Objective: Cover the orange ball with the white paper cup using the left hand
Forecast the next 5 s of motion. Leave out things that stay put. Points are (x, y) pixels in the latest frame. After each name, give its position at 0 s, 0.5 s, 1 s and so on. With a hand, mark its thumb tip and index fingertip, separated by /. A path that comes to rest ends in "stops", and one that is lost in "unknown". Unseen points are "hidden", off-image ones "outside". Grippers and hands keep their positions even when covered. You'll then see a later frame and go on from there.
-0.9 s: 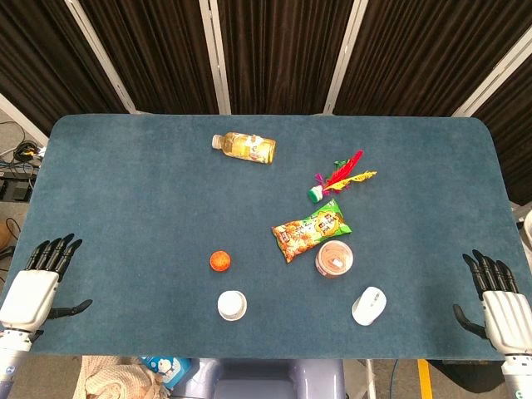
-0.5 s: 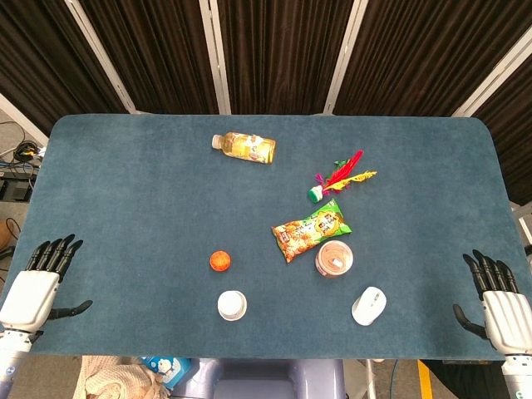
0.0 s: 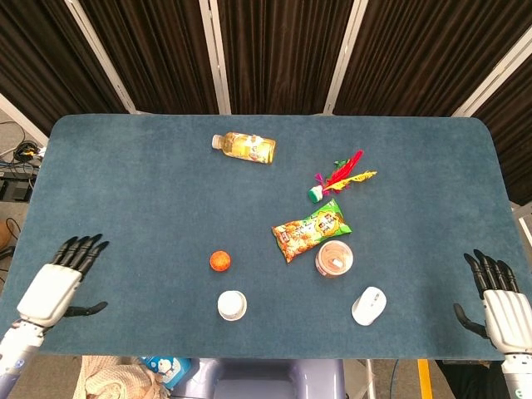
white paper cup: (232, 305) (232, 305) (232, 305) (232, 305) (232, 305) (231, 303) (231, 289) (223, 267) (219, 259) stops
left robot hand: (107, 303)/(108, 242) (158, 310)/(181, 259) (197, 315)/(232, 271) (212, 317)/(247, 277) (221, 319)/(253, 284) (227, 316)/(252, 286) (228, 302)/(251, 272) (220, 279)/(240, 248) (217, 269)/(235, 237) (206, 275)/(229, 230) (171, 263)/(183, 207)

